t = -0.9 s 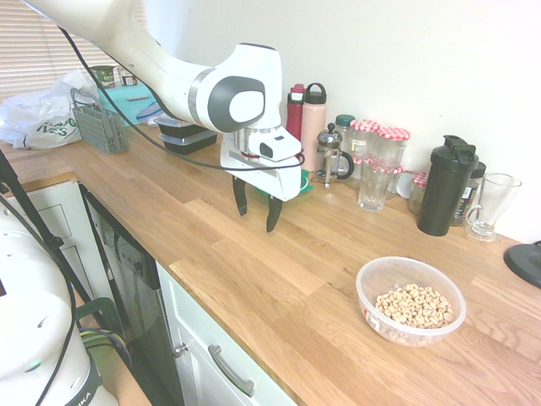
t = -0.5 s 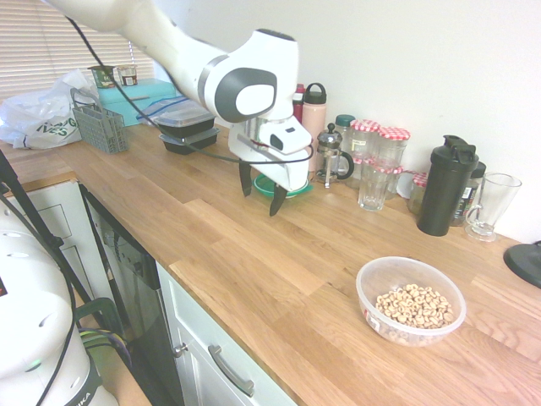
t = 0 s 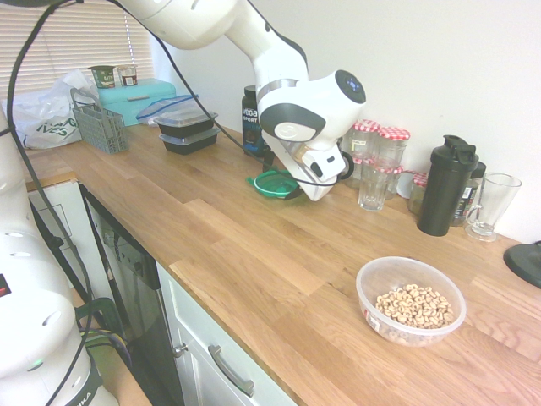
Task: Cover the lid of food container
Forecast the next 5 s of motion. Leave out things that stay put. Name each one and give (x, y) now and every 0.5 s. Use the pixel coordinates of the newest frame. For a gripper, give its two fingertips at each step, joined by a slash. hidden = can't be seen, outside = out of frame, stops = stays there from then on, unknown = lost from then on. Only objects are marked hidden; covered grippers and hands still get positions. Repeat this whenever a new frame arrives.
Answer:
green plastic lid: (280, 184) (280, 184) (280, 184) (280, 184) (278, 182) (274, 182) (275, 170) (281, 153) (328, 155) (387, 170) (447, 212)
gripper: (285, 197)/(267, 172) (292, 197)/(277, 171) (293, 203)/(279, 178) (294, 200)/(281, 175) (288, 198)/(279, 181) (287, 197)/(282, 189) (293, 189)/(293, 188) (299, 146)/(299, 145) (338, 132)/(338, 132) (400, 134)/(400, 134) (456, 168)/(455, 168)

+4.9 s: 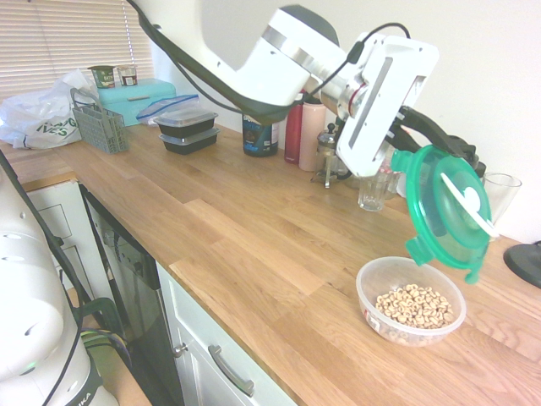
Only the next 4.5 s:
green plastic lid: (447, 208) (443, 237) (439, 266) (432, 276) (428, 266) (420, 268) (418, 270) (411, 274) (402, 283) (402, 283)
gripper: (452, 161)/(452, 162) (456, 209)/(456, 209) (439, 222)/(439, 222) (431, 232)/(431, 232) (428, 223)/(428, 223) (419, 224)/(419, 224) (419, 224)/(415, 230) (404, 216)/(389, 235) (378, 204)/(350, 224) (294, 211)/(271, 207)

